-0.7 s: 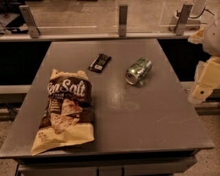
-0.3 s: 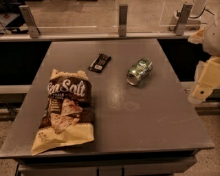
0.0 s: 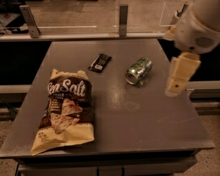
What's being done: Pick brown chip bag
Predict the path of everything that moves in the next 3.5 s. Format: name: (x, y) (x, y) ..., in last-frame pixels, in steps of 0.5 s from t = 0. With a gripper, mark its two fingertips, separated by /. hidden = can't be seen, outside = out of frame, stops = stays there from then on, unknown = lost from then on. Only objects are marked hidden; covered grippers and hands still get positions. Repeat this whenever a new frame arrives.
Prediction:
brown chip bag: (67, 112) (67, 112) (67, 112) (67, 112) (67, 112) (68, 106) (70, 85) (71, 71)
robot gripper: (170, 95)/(164, 39) (123, 90)/(108, 38) (95, 94)/(72, 48) (80, 102)/(54, 66) (73, 99)/(57, 80) (69, 87)/(63, 81) (70, 65)/(65, 59) (70, 51)/(66, 45)

